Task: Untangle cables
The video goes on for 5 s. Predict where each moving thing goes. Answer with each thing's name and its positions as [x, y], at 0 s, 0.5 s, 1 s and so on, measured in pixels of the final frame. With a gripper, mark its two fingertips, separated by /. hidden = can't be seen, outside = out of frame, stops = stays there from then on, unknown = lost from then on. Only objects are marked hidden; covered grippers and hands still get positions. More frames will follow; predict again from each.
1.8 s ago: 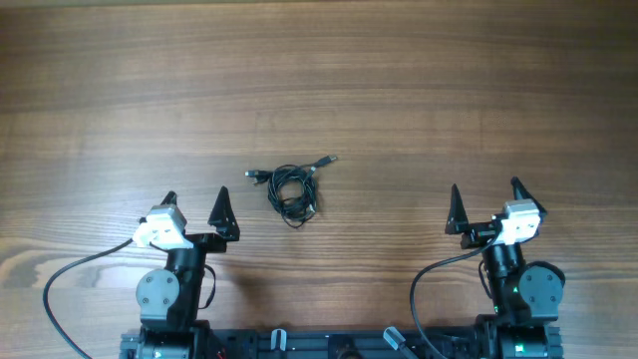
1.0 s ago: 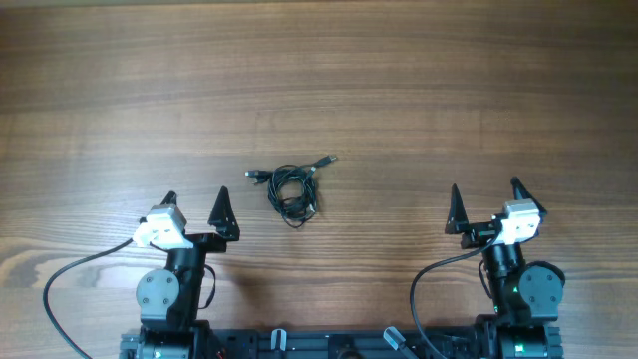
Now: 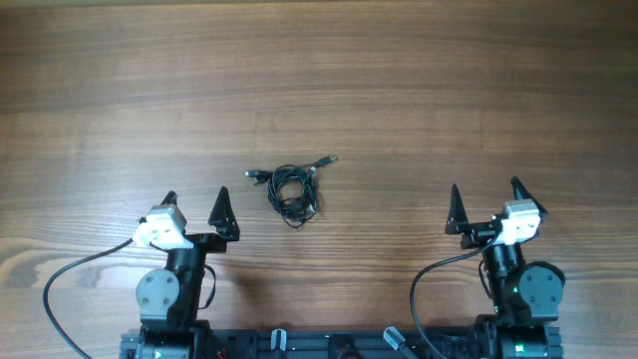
robot's left gripper: [174, 191]/[223, 188] [174, 191]/[223, 188] [179, 203]/[228, 199] [180, 199]/[230, 192] [183, 208]/[233, 201] [183, 208]/[233, 201] [185, 217]/[234, 209] [186, 225]/[234, 217] [186, 226]/[234, 218] [190, 219]/[238, 213] [196, 228]/[244, 222]

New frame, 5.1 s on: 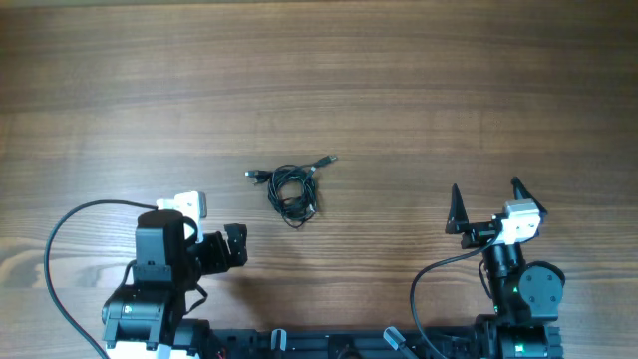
black cable bundle: [292, 187] [292, 187] [292, 187] [292, 187] [293, 186] [300, 181] [310, 158] [343, 142] [364, 148] [373, 176] [378, 208]
robot's left gripper: [197, 235]/[244, 229] [200, 236]/[246, 230] [227, 201]/[274, 203] [239, 182]/[286, 178] [247, 197]/[288, 192] [278, 182]/[278, 182] [280, 139]/[281, 140] [324, 122]/[324, 122] [349, 123]/[349, 123] [372, 141]/[372, 141] [383, 197]/[383, 197]
robot's right gripper: [455, 186]/[511, 179] [455, 186]/[511, 179] [455, 186]/[511, 179] [455, 186]/[511, 179] [455, 186]/[511, 179] [456, 186]/[512, 179] [456, 185]/[512, 179] [449, 187]/[498, 177] [440, 172]/[490, 149] [427, 184]/[469, 146] [419, 202]/[453, 155]

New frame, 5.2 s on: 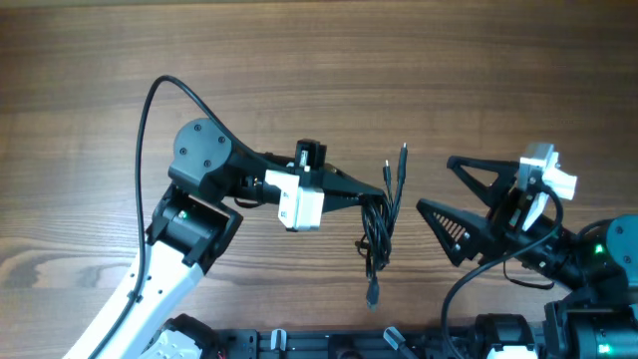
black cable bundle: [381, 221] [390, 135] [401, 118] [394, 109] [387, 99] [376, 91] [390, 105] [410, 116] [376, 90] [405, 122] [422, 127]
robot's left gripper: [383, 198]/[383, 198] [376, 104]/[376, 105] [373, 98]/[373, 98] [398, 117]/[398, 118] [348, 96]/[349, 96] [316, 79]/[317, 79] [364, 101]/[365, 100] [390, 111]/[390, 111] [348, 91]/[348, 90] [381, 115]/[381, 115] [427, 162]/[428, 163]
robot's right gripper: [420, 203]/[447, 162] [418, 189]/[445, 160] [433, 167]/[464, 144] [440, 147]/[441, 146] [437, 148]/[437, 148] [449, 144]/[449, 144] [421, 162]/[460, 123] [458, 136]/[458, 136] [467, 143]/[492, 149] [430, 157]/[460, 132] [422, 172]/[444, 142]

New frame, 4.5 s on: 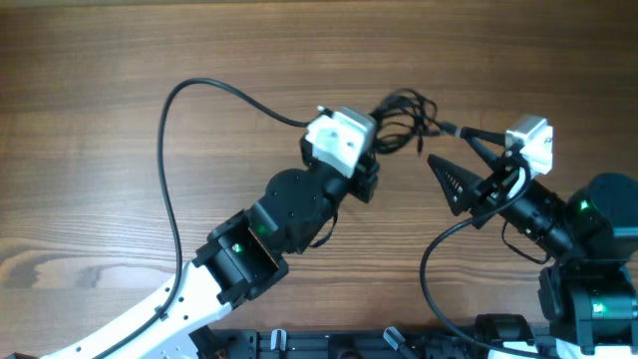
black cable bundle: [405, 122] [422, 127] [440, 133] [453, 138] [448, 138] [423, 115] [419, 122] [421, 139] [423, 155] [431, 155] [412, 146]
robot's left gripper: [381, 115]/[381, 115] [427, 162]/[428, 163] [375, 97]/[429, 148] [376, 118]/[426, 133] [413, 132]/[432, 140] [392, 106]/[392, 106] [391, 114]/[391, 114] [399, 124]/[399, 124] [416, 144]/[416, 144] [421, 143]/[421, 143] [394, 121]/[394, 121]
robot's right gripper: [430, 157]/[460, 132] [422, 172]/[444, 142] [446, 145]/[447, 144] [464, 118]/[465, 118] [458, 121]/[459, 121] [440, 143]/[458, 127] [430, 158]/[454, 133] [426, 173]/[448, 139] [430, 168]/[441, 151] [424, 180]/[443, 152] [422, 179]/[423, 179]

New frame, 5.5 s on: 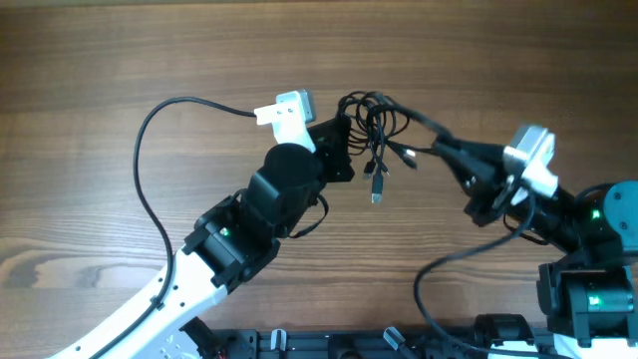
black cable bundle: [379, 131] [400, 137] [421, 143] [401, 129] [391, 116] [393, 115] [406, 133] [429, 178] [432, 198] [432, 194] [436, 180]
robot's left gripper: [345, 117]/[345, 117] [343, 93]/[343, 93] [390, 112]/[390, 112] [346, 112]/[346, 112] [313, 119]/[313, 119] [308, 111]/[308, 111] [386, 111]/[386, 111] [420, 160]/[421, 160] [427, 170]/[428, 174] [416, 135]/[435, 205] [369, 114]/[398, 153]
robot's right gripper: [438, 140]/[438, 139] [485, 122]/[503, 128] [442, 157]/[494, 123] [463, 125]/[464, 125] [492, 103]/[492, 103] [523, 115]/[550, 142] [432, 167]/[481, 131] [426, 178]/[476, 131] [430, 181]/[431, 180] [431, 176]/[432, 175] [450, 140]/[451, 139]

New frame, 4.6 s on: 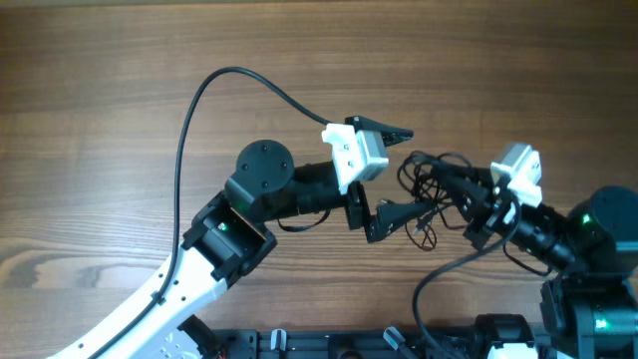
black cable bundle: [432, 191] [437, 179] [430, 162] [413, 143] [413, 147] [409, 155] [403, 164] [411, 182] [422, 189] [424, 171] [413, 160]
robot's left gripper: [414, 135]/[435, 204] [372, 120]/[399, 161] [425, 143]/[438, 188] [404, 119]/[404, 119] [398, 119]/[398, 119] [407, 141]/[407, 141] [396, 137]/[396, 137] [415, 170]/[415, 170] [419, 173]/[419, 173] [411, 169]/[411, 169] [405, 131]/[406, 131]
robot's right gripper: [434, 169]/[434, 168] [449, 140]/[450, 139] [435, 150]/[436, 149] [414, 183]/[448, 125] [472, 105]/[534, 87] [421, 166]/[468, 109] [426, 159]/[475, 110] [421, 169]/[459, 120] [427, 166]/[427, 165] [440, 140]/[477, 105] [436, 146]/[477, 113]

